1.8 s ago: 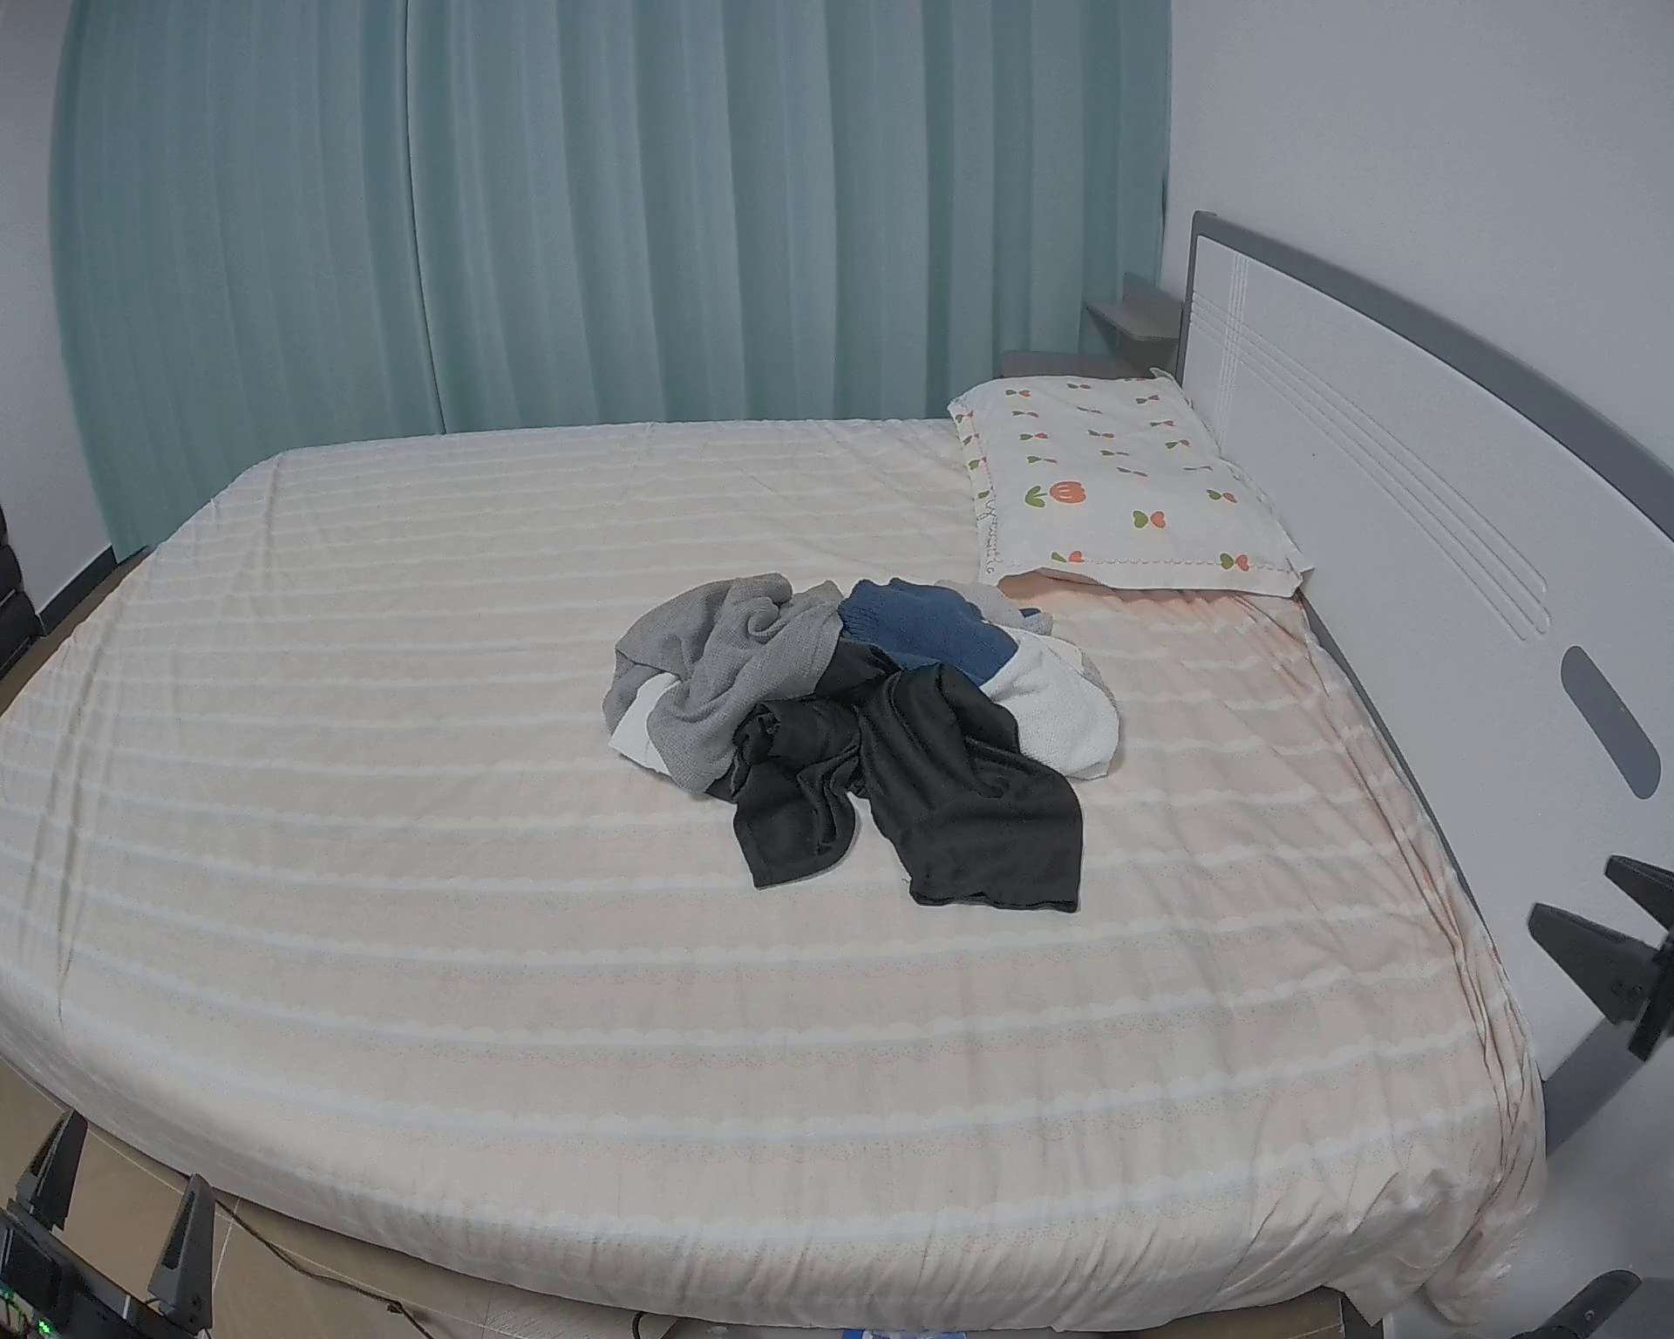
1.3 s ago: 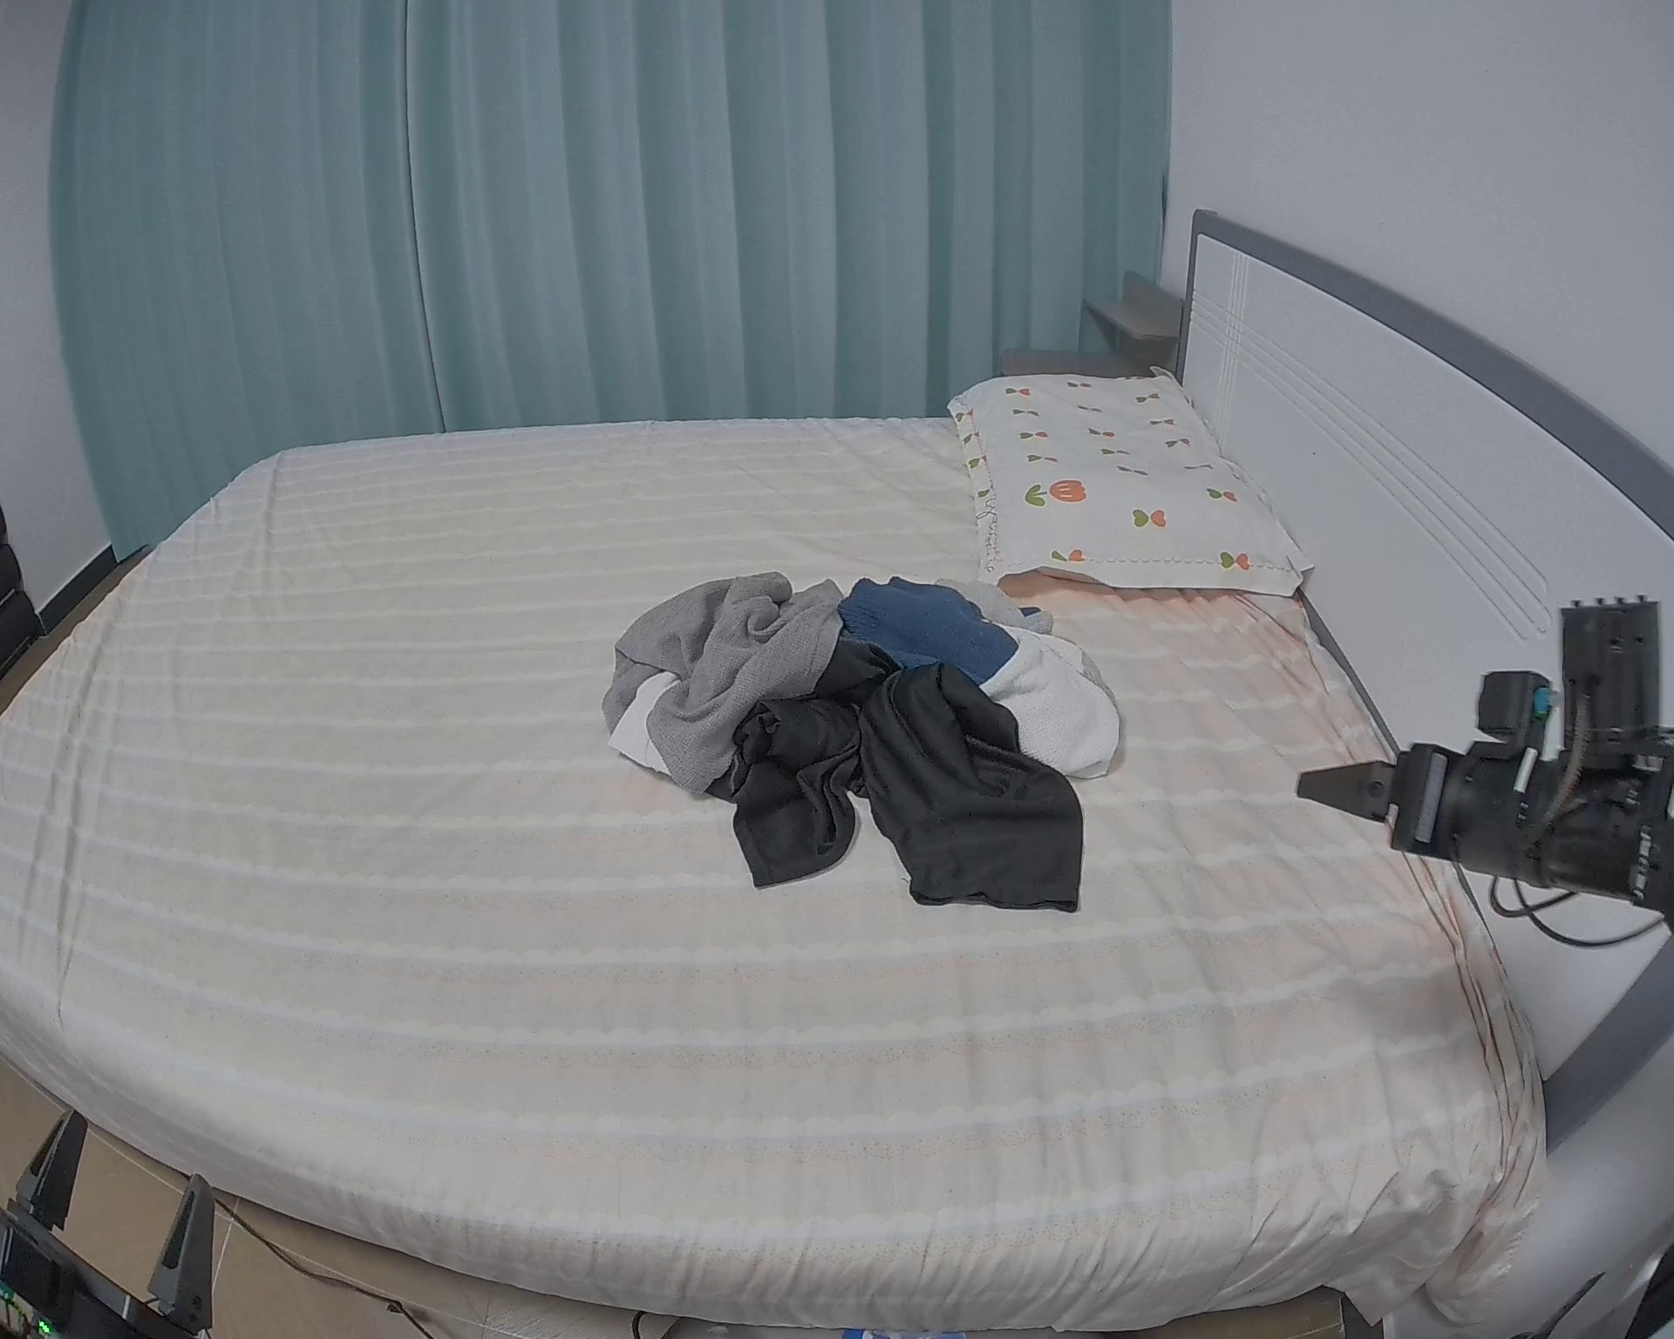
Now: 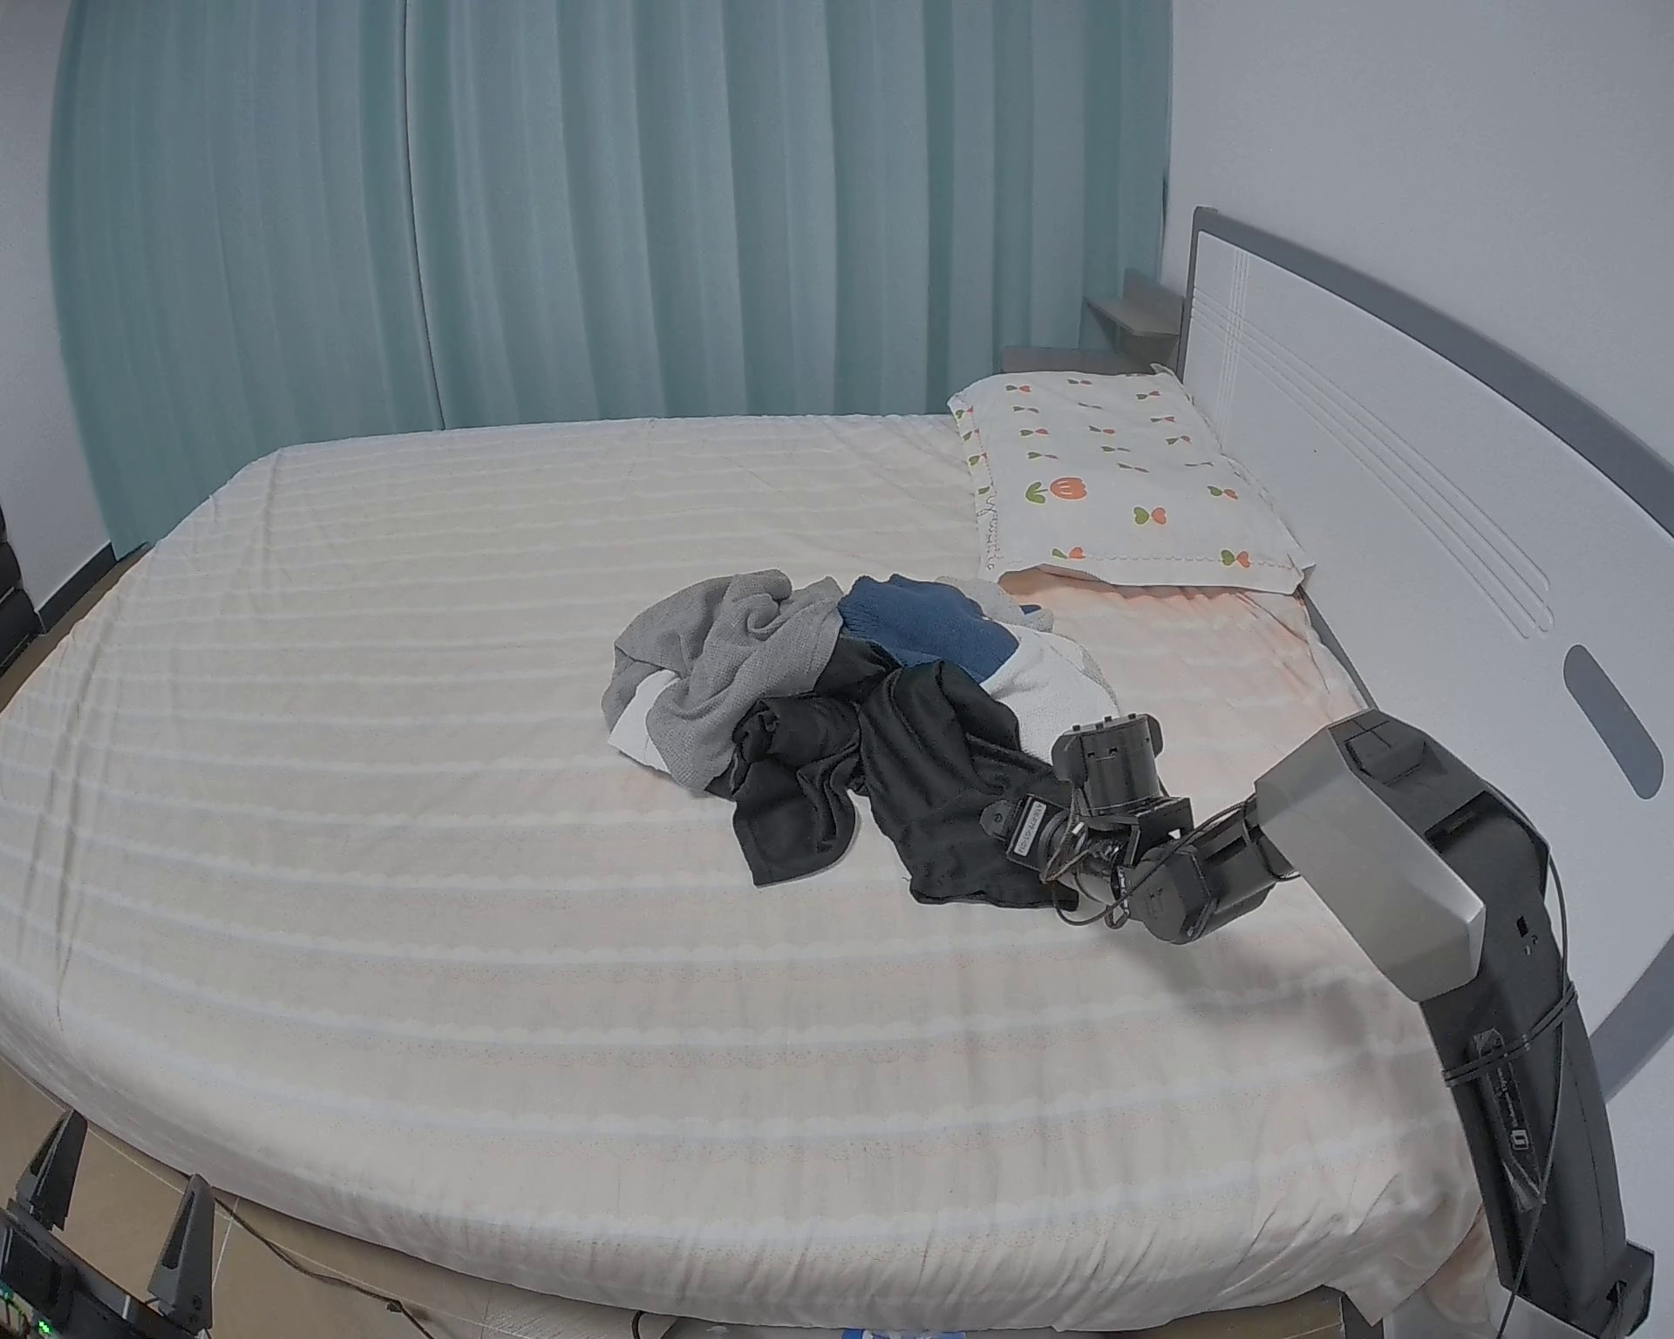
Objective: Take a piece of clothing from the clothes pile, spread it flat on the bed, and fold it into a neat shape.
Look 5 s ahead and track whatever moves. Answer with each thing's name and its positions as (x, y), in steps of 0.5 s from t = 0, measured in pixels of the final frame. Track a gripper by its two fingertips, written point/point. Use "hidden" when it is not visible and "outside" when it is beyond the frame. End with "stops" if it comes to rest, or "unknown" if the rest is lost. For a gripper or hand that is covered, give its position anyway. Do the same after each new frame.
black T-shirt: (913, 782) (913, 782) (910, 779) (926, 801) (978, 862) (1031, 894) (1028, 881) (1025, 868) (1023, 859) (1025, 863) (1087, 885)
robot's left gripper: (80, 1114)/(198, 1178) (80, 1114)/(198, 1178) (80, 1114)/(198, 1178) (80, 1114)/(199, 1179) (83, 1112)/(207, 1186) (38, 1003)/(140, 1070) (250, 963)/(374, 1045) (477, 931)/(610, 994) (673, 918)/(812, 954) (713, 888)/(848, 903) (716, 910)/(841, 908)
robot's right gripper: (994, 804)/(1087, 843) (980, 836)/(1048, 861) (1025, 815)/(1031, 818) (1068, 840)/(1074, 844) (1171, 806)/(1174, 812) (1216, 787)/(1219, 793) (1153, 746)/(1156, 752) (1144, 687)/(1147, 694) (1153, 645)/(1156, 652) (1139, 634)/(1142, 641) (1267, 524)/(1267, 533)

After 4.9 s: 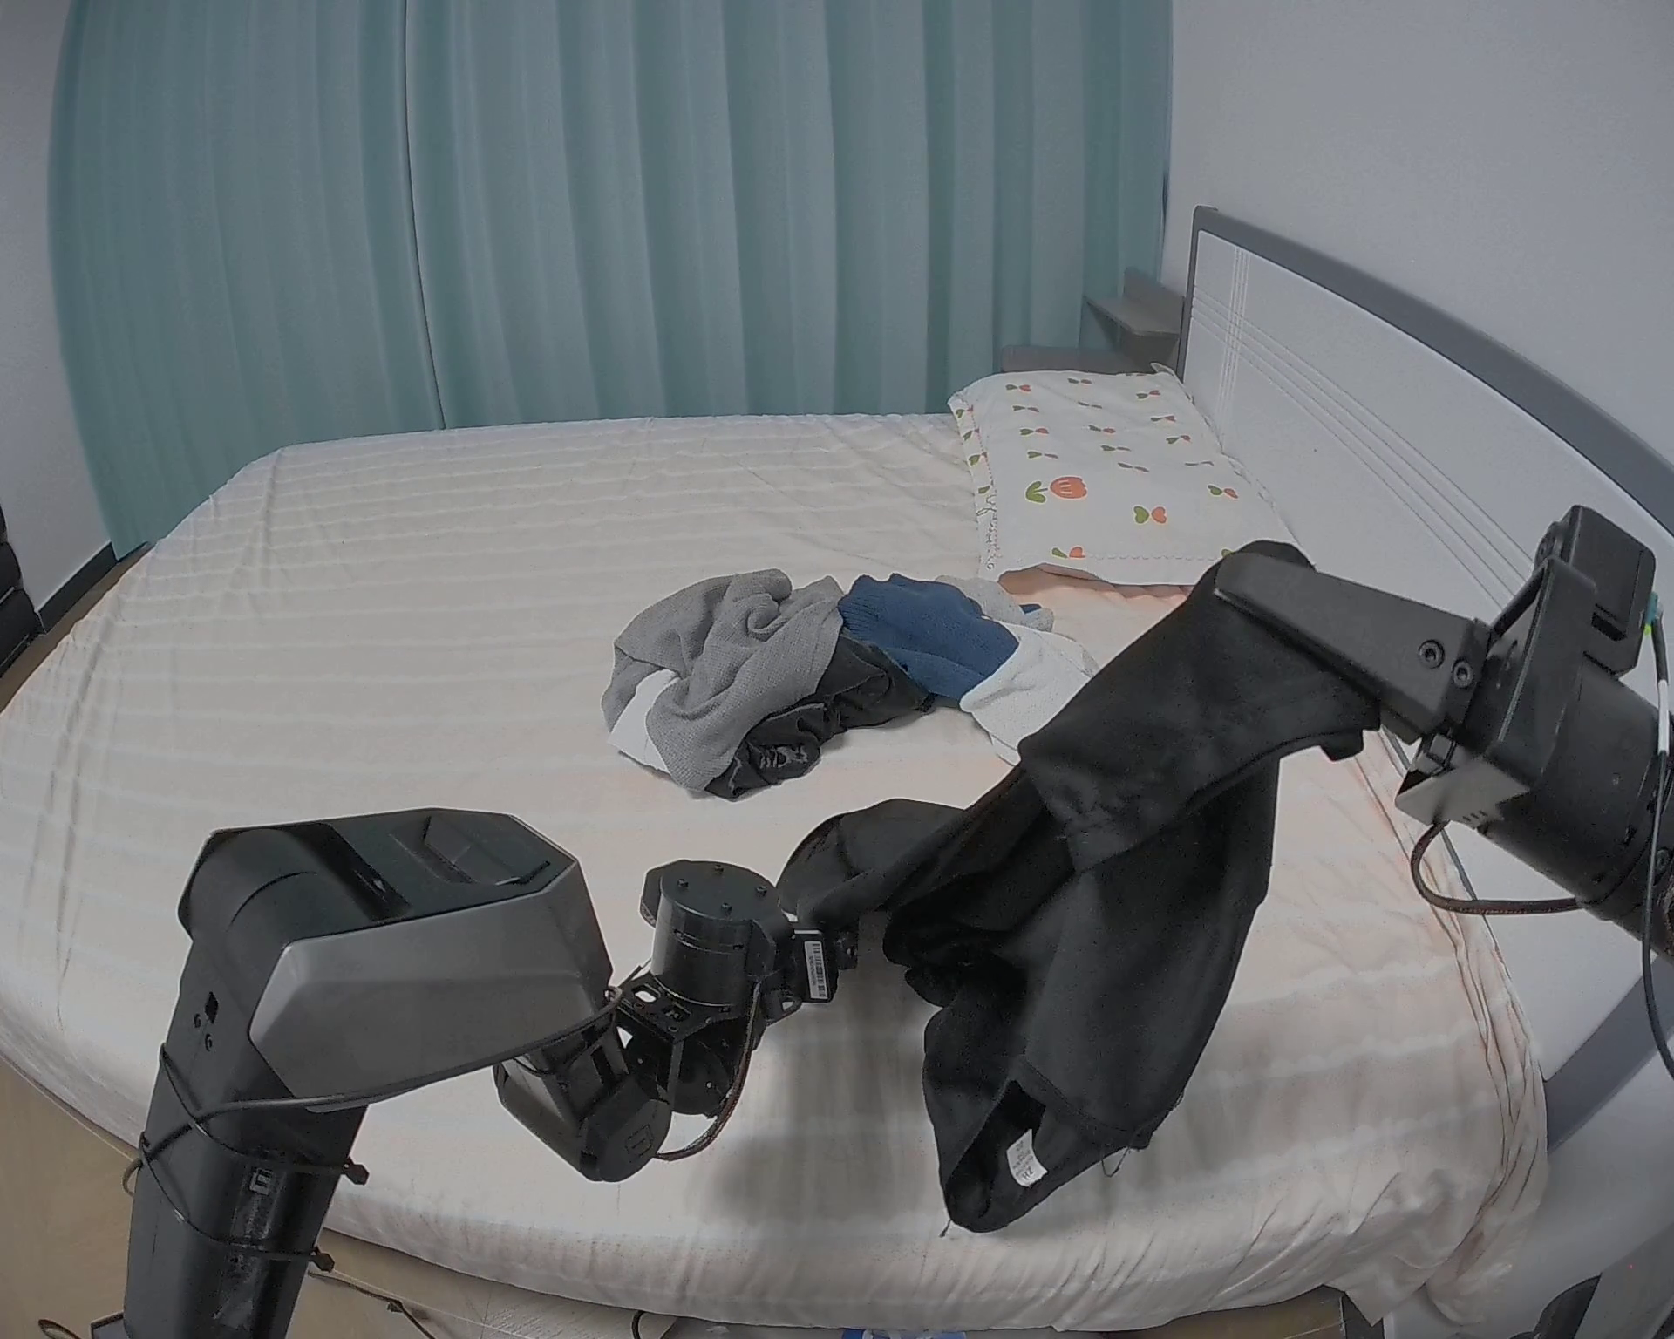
black T-shirt: (1088, 884) (1084, 890) (1035, 872) (976, 846) (917, 821) (913, 881) (921, 945) (921, 936) (921, 922) (925, 916) (932, 912)
robot's left gripper: (717, 901)/(844, 901) (734, 925)/(800, 919) (752, 872)/(761, 871) (690, 747)/(699, 744) (645, 663)/(654, 657) (656, 844)/(663, 838) (656, 915)/(663, 909) (660, 919)/(666, 912) (660, 917)/(666, 910) (661, 905)/(667, 898) (655, 894)/(661, 887)
robot's right gripper: (1250, 540)/(1249, 549) (1267, 531)/(1267, 539) (1217, 575)/(1219, 582) (1132, 420)/(1136, 428) (1153, 285)/(1157, 293) (1119, 662)/(1122, 668) (1132, 721)/(1135, 727) stops

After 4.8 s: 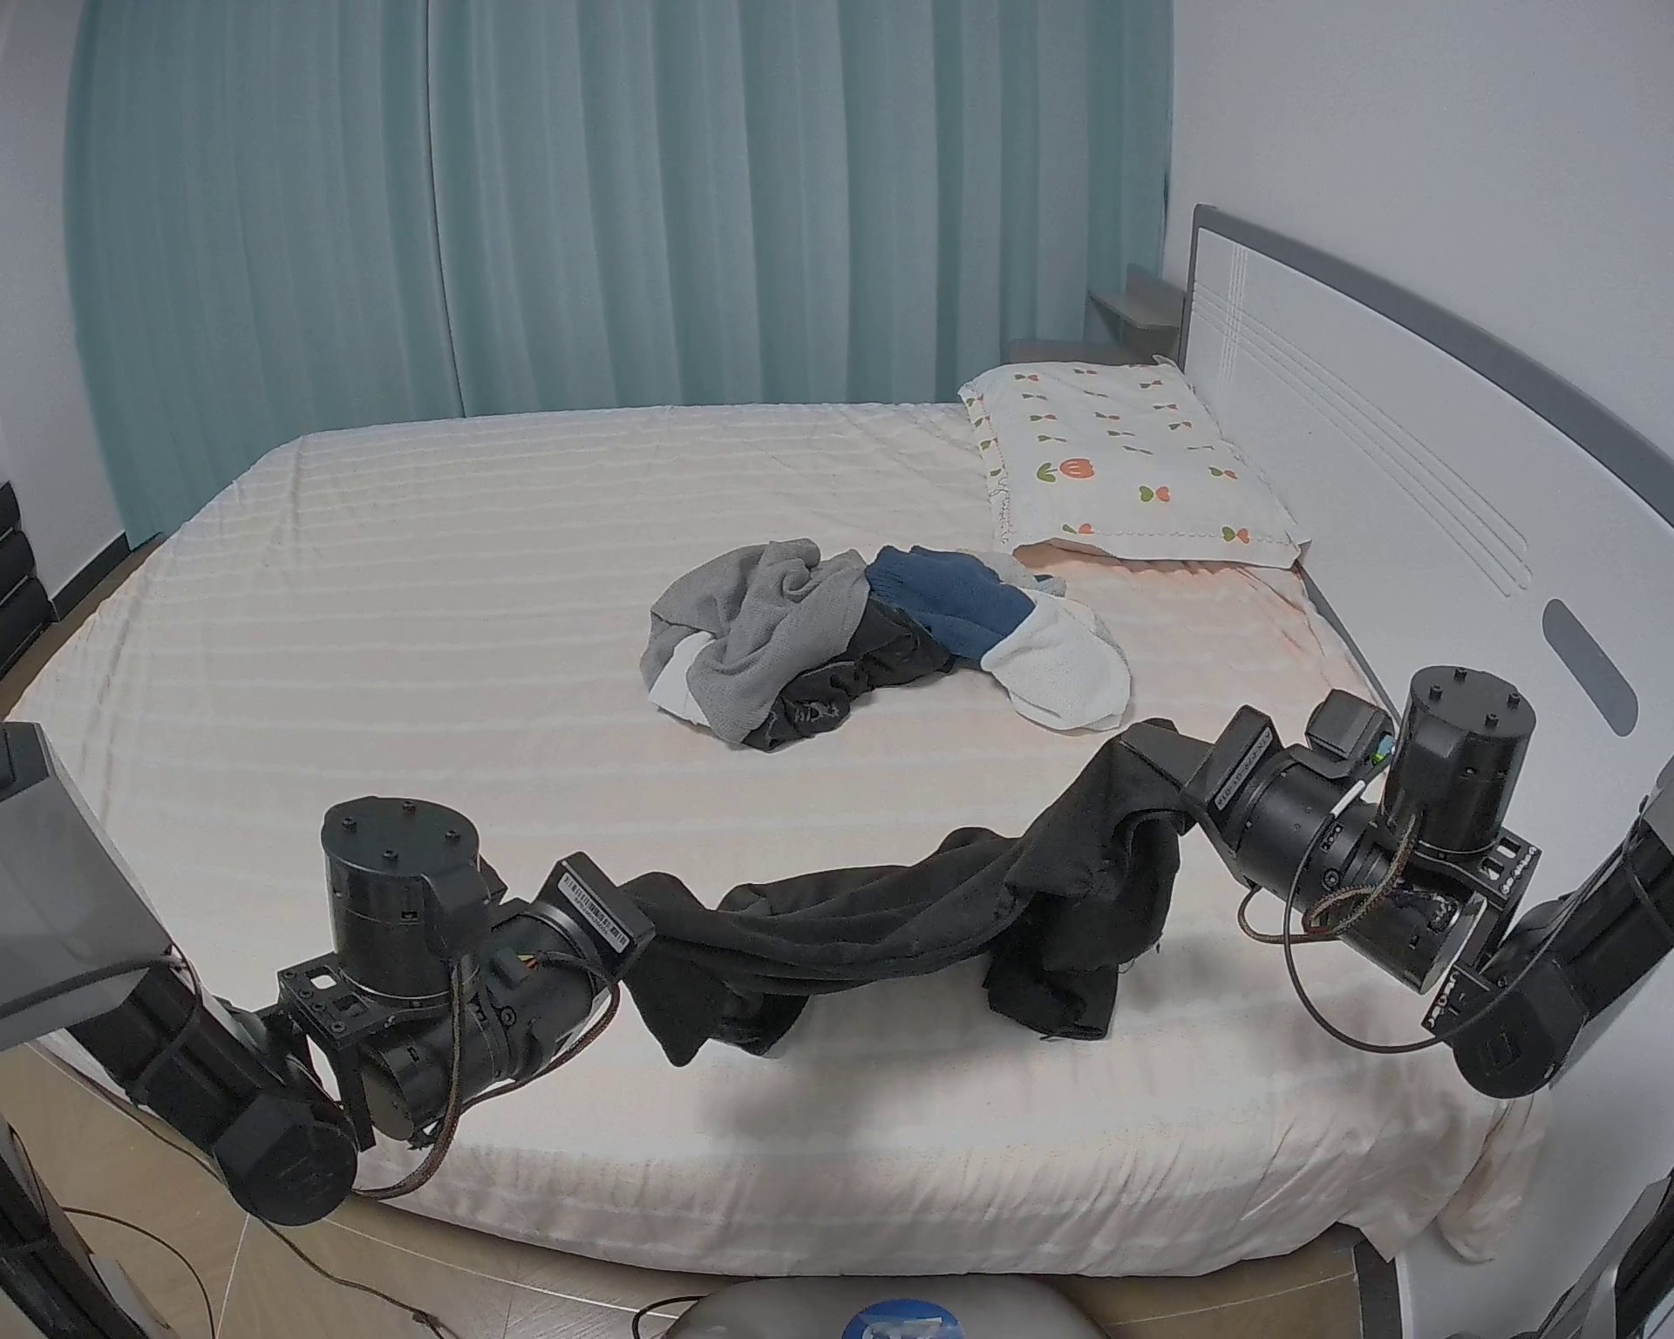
black T-shirt: (931, 913) (934, 910) (954, 918) (981, 913) (980, 894) (957, 879) (950, 893) (952, 905) (983, 858) (976, 704) (979, 756)
robot's left gripper: (659, 900)/(665, 893) (642, 880)/(647, 872) (636, 881)/(642, 874) (615, 861)/(621, 853) (583, 828)/(587, 820) (546, 794)/(551, 786) (548, 803)/(553, 795) (561, 822)/(567, 815) (532, 768)/(538, 760) (459, 564)/(464, 552) (571, 613)/(578, 604)
robot's right gripper: (1139, 719)/(1143, 725) (1132, 716)/(1136, 722) (1140, 712)/(1144, 717) (1146, 670)/(1150, 676) (1136, 604)/(1141, 609) (1137, 571)/(1142, 576) (1181, 604)/(1186, 609) (1238, 661)/(1243, 666) (1399, 555)/(1401, 562) (1514, 191)/(1515, 202) (1353, 271)/(1357, 279)

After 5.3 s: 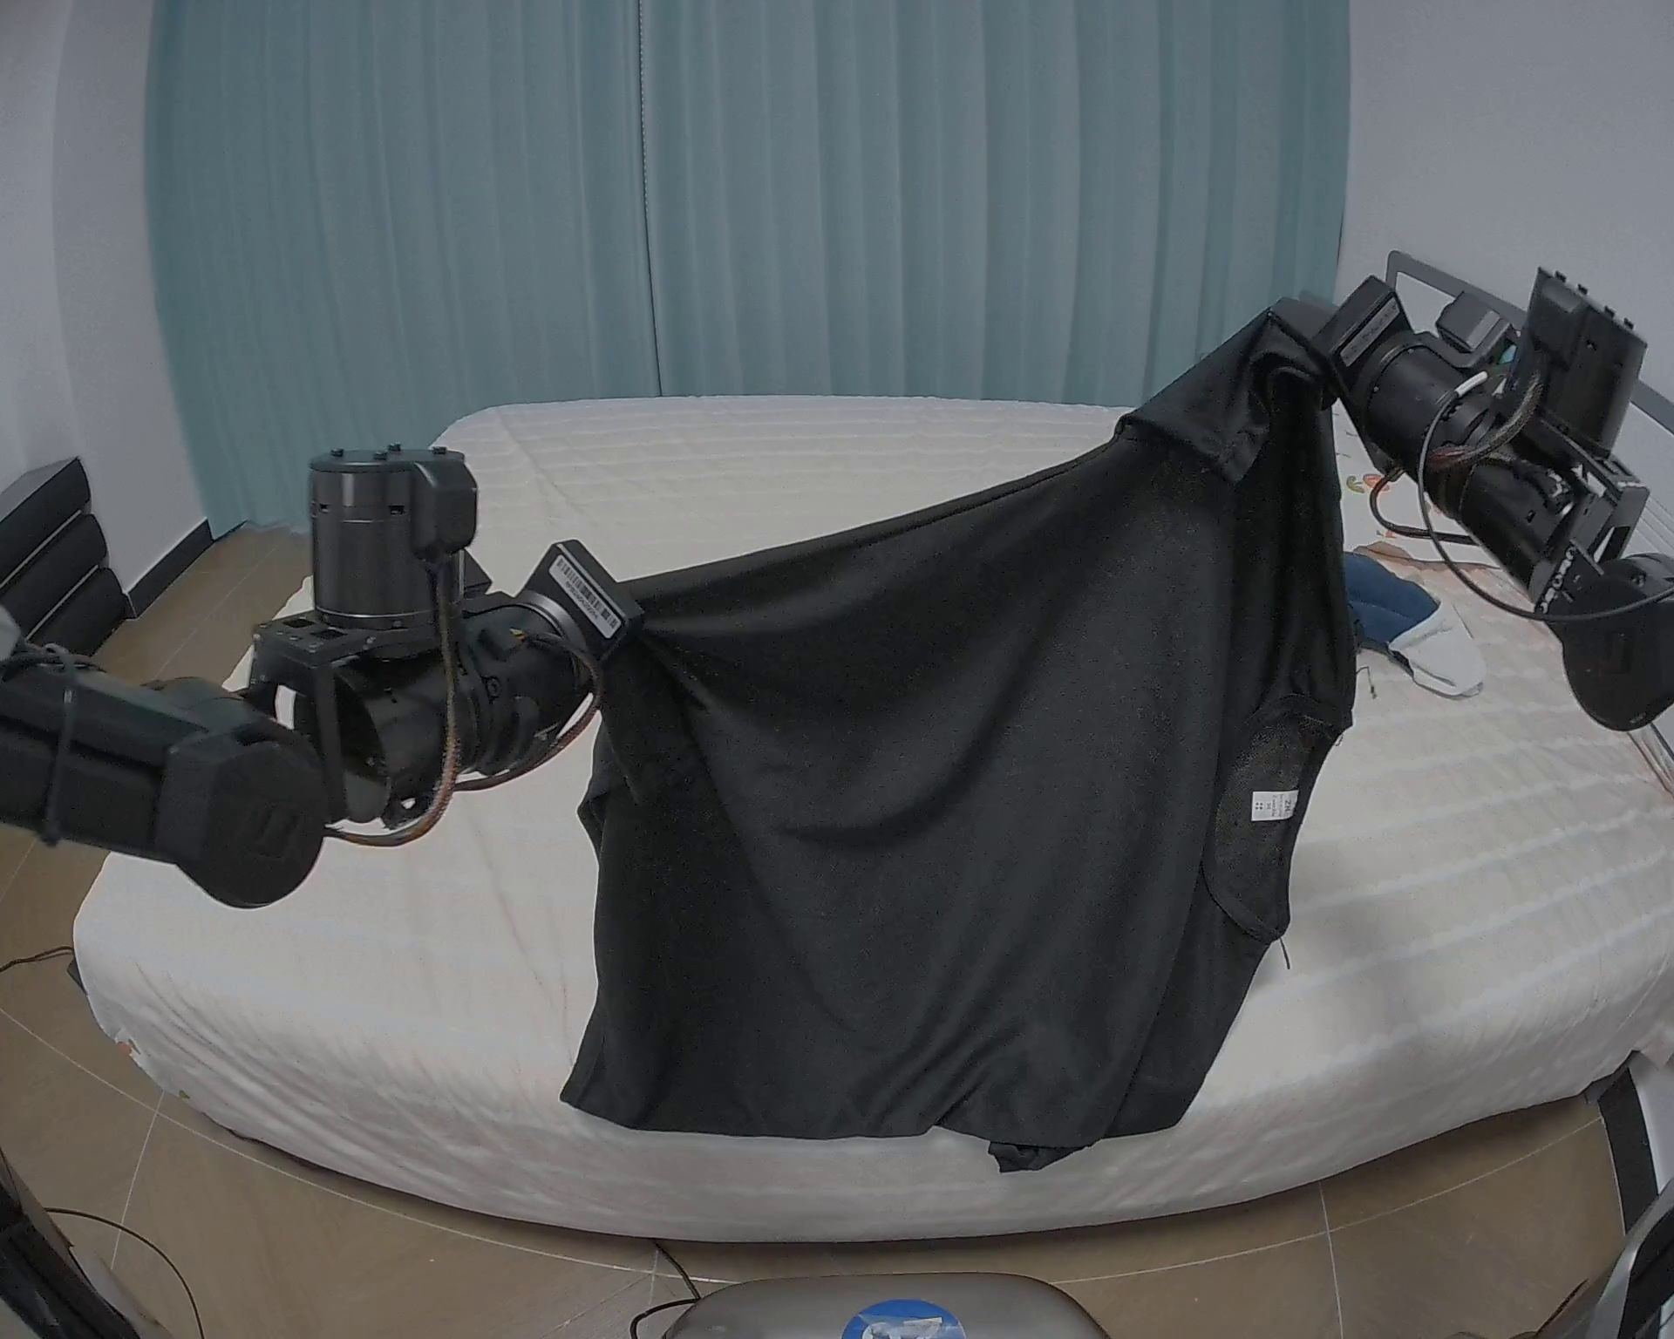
black T-shirt: (981, 787) (961, 879) (941, 970) (925, 1026) (918, 1029) (913, 1030) (913, 1030) (913, 1030) (902, 970) (898, 944) (897, 931)
robot's left gripper: (631, 627)/(637, 618) (682, 712)/(688, 705) (700, 804)/(738, 757) (622, 862)/(692, 782) (555, 863)/(619, 786) (564, 852)/(626, 769) (543, 890)/(606, 803) (536, 1001)/(596, 909) (534, 1068)/(606, 985) (531, 1092)/(614, 1019) (551, 1089)/(644, 1028)
robot's right gripper: (1292, 300)/(1296, 308) (1188, 445)/(1193, 450) (1102, 588)/(1156, 631) (1117, 686)/(1191, 741) (1150, 669)/(1219, 729) (1163, 731)/(1229, 793) (1200, 834)/(1261, 899) (1206, 965)/(1270, 1024) (1192, 1018)/(1262, 1068) stops

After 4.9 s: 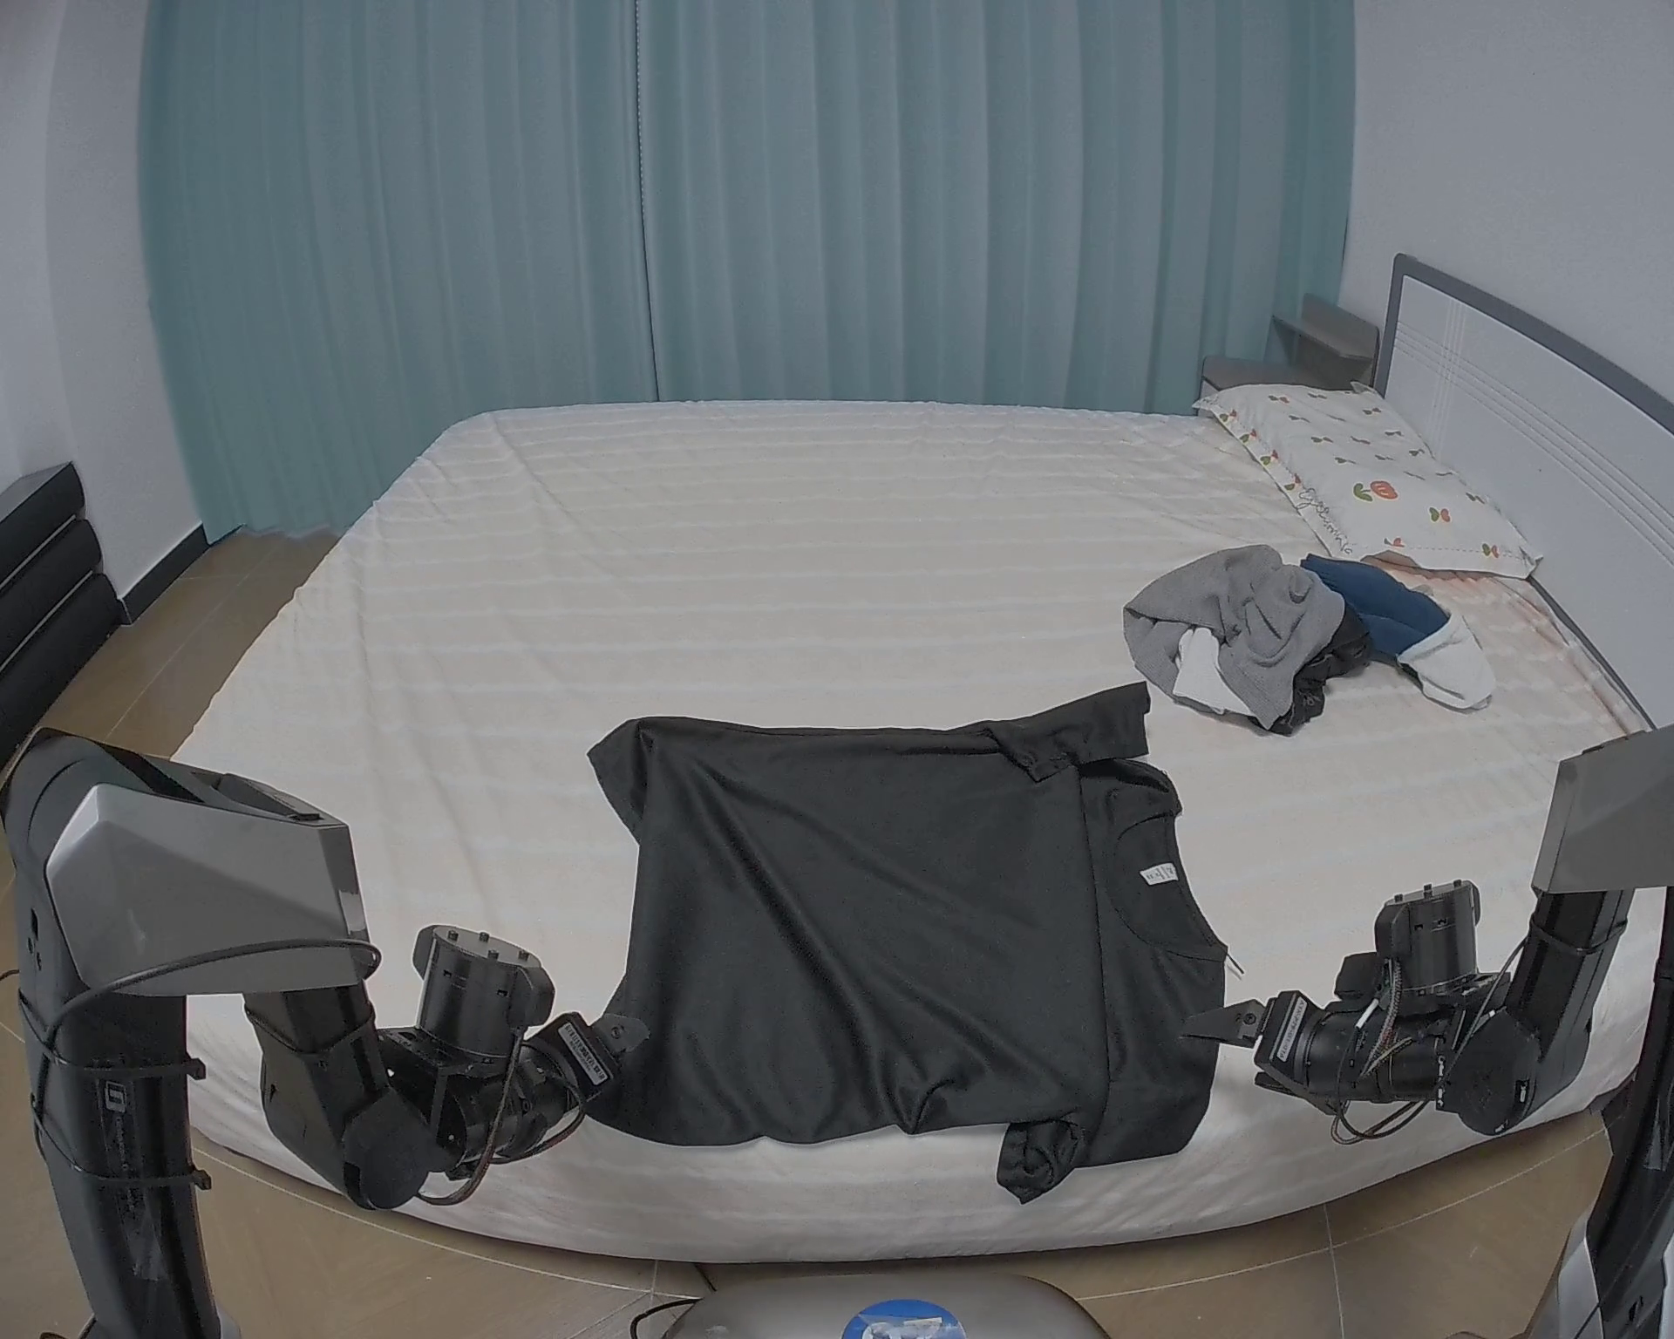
black T-shirt: (897, 931) (896, 931) (882, 933) (864, 931) (858, 919) (865, 897) (876, 876) (876, 876) (876, 876) (878, 876) (889, 900)
robot's left gripper: (548, 1091)/(640, 1028) (579, 1080)/(585, 1077) (486, 1082)/(493, 1080) (425, 1052)/(432, 1049) (401, 1013)/(407, 1010) (417, 963)/(422, 959) (432, 952)/(437, 948) (435, 960)/(439, 955) (439, 967)/(443, 963) (440, 970)/(444, 966) (445, 1013)/(451, 1009)
robot's right gripper: (1190, 1016)/(1260, 1066) (1168, 1027)/(1241, 1074) (1155, 1018)/(1229, 1064) (1148, 1000)/(1225, 1046) (1172, 978)/(1200, 996) (1180, 852)/(1184, 855) (1147, 811)/(1165, 826) (1147, 825)/(1208, 881) (1084, 935)/(1157, 981) (1113, 971)/(1131, 980) (1225, 1014)/(1230, 1016)

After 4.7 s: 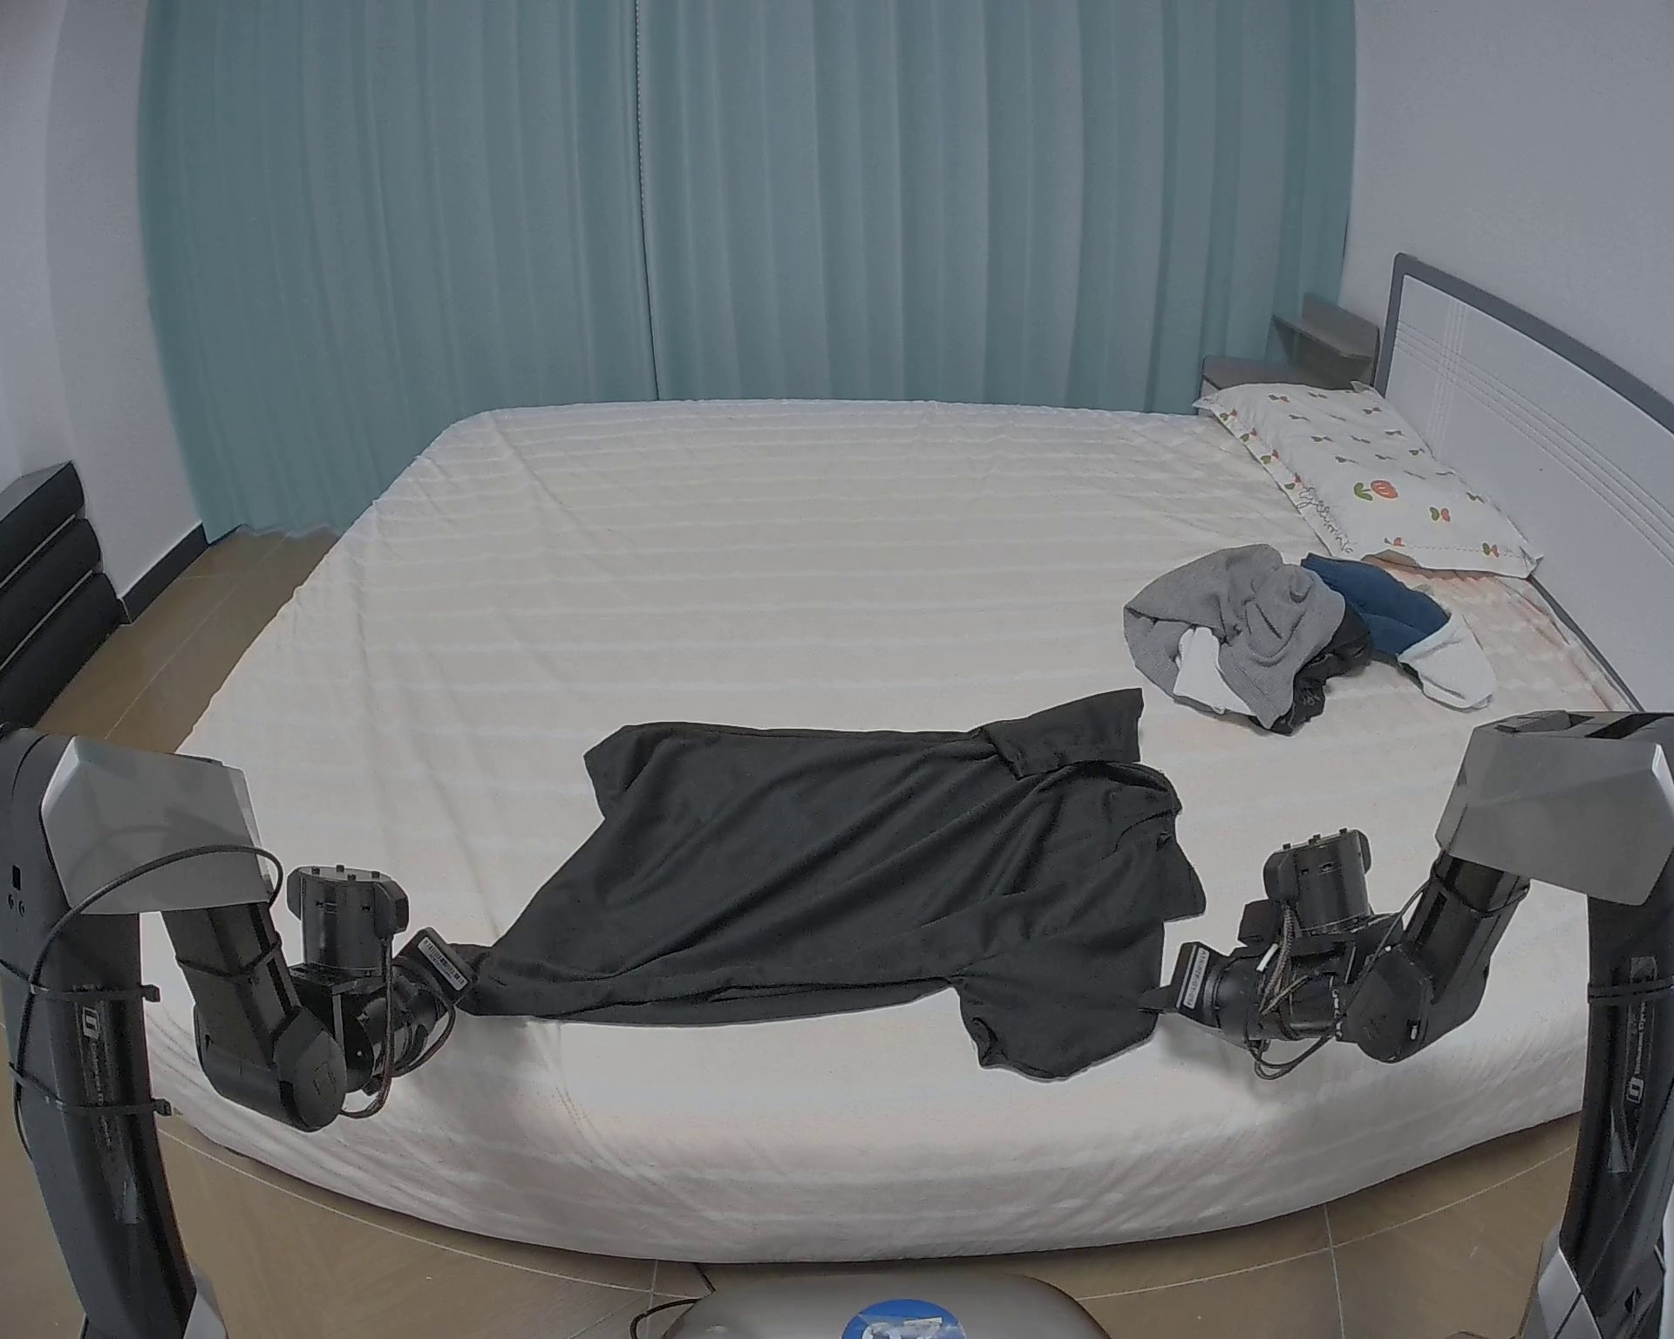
black T-shirt: (879, 876) (896, 915) (913, 955) (910, 956) (908, 957) (913, 961) (941, 980) (951, 1038) (954, 1058) stops
robot's left gripper: (442, 977)/(447, 972) (464, 1055)/(470, 1052) (498, 1160)/(505, 1158) (480, 1155)/(545, 1141) (458, 1071)/(554, 1018) (457, 1044)/(545, 980) (479, 1020)/(556, 942) (517, 977)/(590, 895) (557, 888)/(628, 808) (567, 871)/(643, 809) (602, 849)/(616, 838)
robot's right gripper: (1147, 988)/(1151, 990) (1271, 1046)/(1276, 1047) (1326, 1098)/(1331, 1099) (1275, 1077)/(1355, 1088) (1288, 949)/(1329, 1024) (1294, 924)/(1334, 1001) (1295, 909)/(1334, 989) (1293, 911)/(1332, 991) (1286, 913)/(1330, 990) (1275, 917)/(1321, 994) (1271, 916)/(1317, 995)

